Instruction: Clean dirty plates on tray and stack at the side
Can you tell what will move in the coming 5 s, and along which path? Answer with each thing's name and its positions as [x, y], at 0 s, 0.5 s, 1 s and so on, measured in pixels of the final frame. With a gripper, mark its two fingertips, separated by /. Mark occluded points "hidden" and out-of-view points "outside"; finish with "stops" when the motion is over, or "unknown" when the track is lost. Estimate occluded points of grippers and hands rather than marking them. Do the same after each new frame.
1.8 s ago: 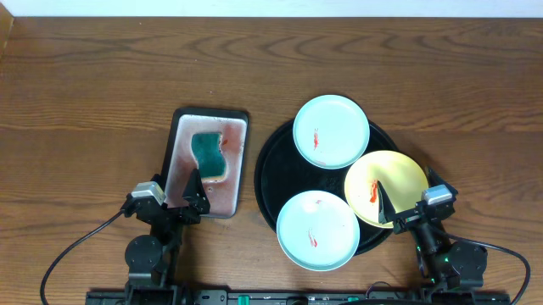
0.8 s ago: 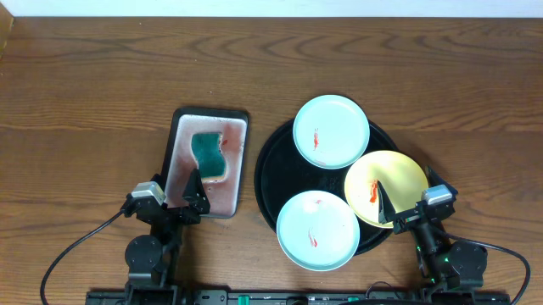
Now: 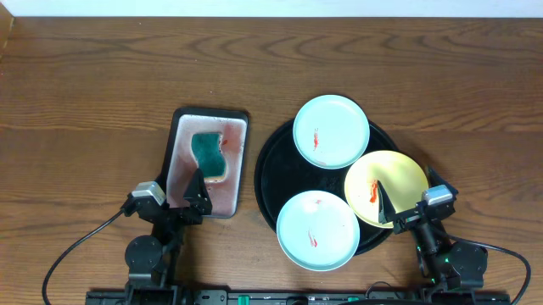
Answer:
green and yellow sponge: [209, 156] [209, 156] [209, 156] [210, 156] [211, 156] [210, 157] [209, 159] [208, 161] [206, 167] [203, 159] [204, 158]
robot's left gripper: [164, 175]/[199, 171] [162, 166]/[200, 164] [167, 158]/[207, 148] [197, 161]/[218, 157] [211, 157]/[213, 157] [198, 148]/[218, 144] [204, 148]/[208, 148] [192, 165]/[213, 161] [207, 168]/[209, 168] [197, 156]/[199, 155] [202, 163]/[204, 163]
robot's right gripper: [380, 181]/[425, 168] [377, 183]/[421, 162] [376, 138]/[416, 126] [371, 147]/[405, 141] [372, 154]/[403, 150] [372, 155]/[403, 151] [372, 157]/[402, 154] [372, 158]/[403, 154] [374, 160]/[403, 158] [361, 198]/[380, 198] [352, 231]/[361, 232]

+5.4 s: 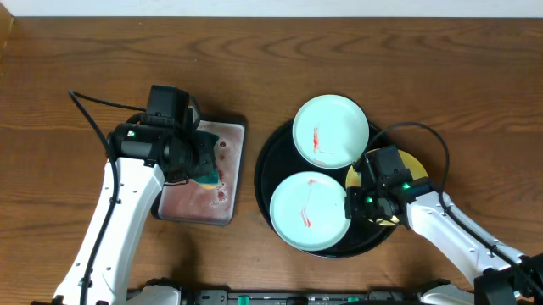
green and yellow sponge: [205, 160] [238, 166] [272, 176] [312, 202] [327, 198] [326, 192] [324, 186] [322, 180] [305, 183] [289, 186] [283, 183]
light blue plate: [311, 211] [310, 205] [310, 201] [309, 201] [309, 200] [308, 197] [307, 193] [306, 190] [305, 191] stops
light blue plate: [331, 131] [332, 129] [332, 126] [330, 125] [330, 125] [337, 124] [344, 124] [351, 124] stops
yellow plate: [387, 187] [392, 180] [395, 174] [393, 173] [393, 172] [394, 177] [396, 183] [397, 188] [397, 188] [396, 187] [394, 193]
robot's left gripper: [203, 163]/[205, 163] [216, 165]/[218, 165] [269, 179]/[271, 179] [311, 203]/[313, 203] [331, 200]/[333, 200] [283, 195]/[285, 194] [292, 180]/[294, 180] [324, 182]/[326, 182] [328, 185]/[330, 185] [285, 190]/[287, 190] [279, 180]/[281, 180]
robot's right gripper: [347, 205]/[347, 205] [352, 193]/[352, 193] [345, 194]/[345, 194] [344, 192]/[344, 192] [344, 192]/[344, 192] [339, 194]/[339, 194] [342, 193]/[342, 193] [343, 193]/[343, 193] [343, 193]/[343, 193] [342, 194]/[342, 194] [340, 197]/[340, 197]

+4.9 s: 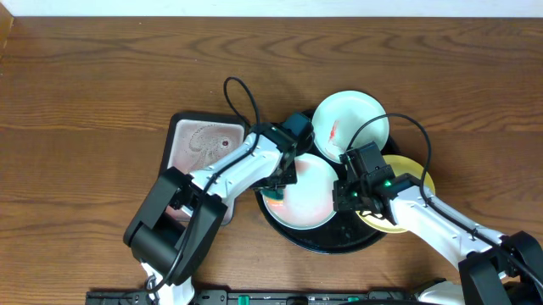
green and yellow sponge: [276, 182] [313, 188] [291, 181] [235, 161] [201, 158] [202, 173] stops
light blue plate: [301, 191] [304, 194] [304, 194] [303, 194] [307, 196] [314, 195] [326, 175] [326, 162] [329, 160] [333, 160] [337, 160]
yellow plate: [393, 193] [397, 190] [397, 191] [397, 191] [397, 186] [396, 180] stops
robot's left gripper: [271, 183]/[273, 183] [319, 190]/[321, 190] [278, 194]/[280, 194] [240, 148]/[242, 148] [189, 165]/[192, 164] [176, 159]/[202, 150] [171, 161]/[206, 149] stops
robot's right gripper: [339, 197]/[339, 197] [343, 195]/[343, 195] [342, 196]/[342, 196] [342, 196]/[342, 196] [342, 195]/[342, 195] [352, 182]/[352, 182] [366, 164]/[366, 164] [362, 148]/[362, 148] [357, 149]/[357, 149] stops

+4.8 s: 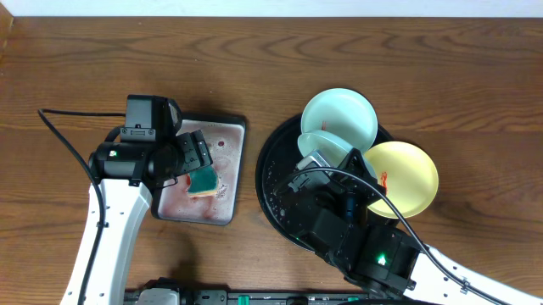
light blue plate: [337, 160] [337, 160] [337, 160] [334, 159] [328, 159] [320, 160] [322, 163] [378, 140] [476, 141] [496, 159] [487, 158]
robot's right gripper: [356, 151]/[356, 151] [356, 151]/[356, 151] [356, 151]/[356, 151] [355, 150]/[355, 150] [347, 151]/[347, 151] [349, 152]/[349, 152] [349, 154]/[349, 154] [411, 141]/[411, 141] [527, 168]/[527, 168] [523, 183]/[524, 185] [467, 144]/[485, 159]

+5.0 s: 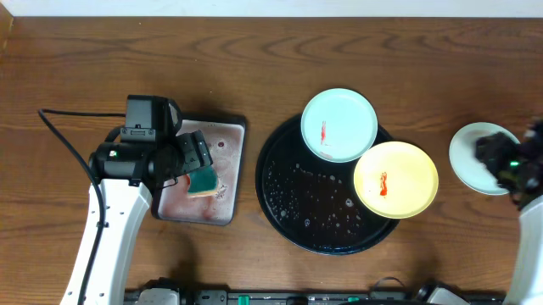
yellow plate: [396, 180] [396, 178] [397, 167] [411, 158] [409, 159] [399, 161] [368, 171] [330, 191] [329, 192] [328, 193] [327, 207]
robot's right gripper: [477, 142]/[494, 158] [435, 169]/[458, 177] [437, 185]/[437, 185] [442, 175]/[443, 176] [433, 181]/[445, 191] [440, 182]/[440, 182] [395, 182]/[395, 182] [363, 187]/[373, 186] [364, 166]/[380, 164] [366, 194]/[367, 194] [363, 199]/[368, 198]

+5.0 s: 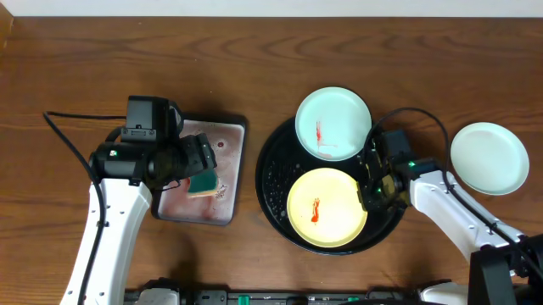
green and yellow sponge: [202, 175] [202, 175] [203, 178] [202, 180] [200, 182] [200, 185] [200, 187] [217, 178] [257, 171] [282, 176] [289, 186]
robot's left gripper: [179, 165]/[213, 153] [187, 183]/[206, 175] [201, 183]/[204, 182] [184, 166]/[207, 158] [188, 173]/[199, 170] [189, 179]/[206, 173] [200, 185]/[202, 184] [204, 165]/[206, 164] [260, 174]/[262, 174] [310, 188]/[313, 188] [326, 202]/[328, 202]
robot's right gripper: [361, 199]/[372, 197] [365, 166]/[381, 164] [366, 173]/[381, 171] [366, 173]/[381, 171] [366, 173]/[381, 171] [366, 174]/[382, 172] [367, 178]/[383, 176] [365, 186]/[380, 185] [361, 204]/[361, 204] [362, 201]/[362, 201] [362, 200]/[362, 200]

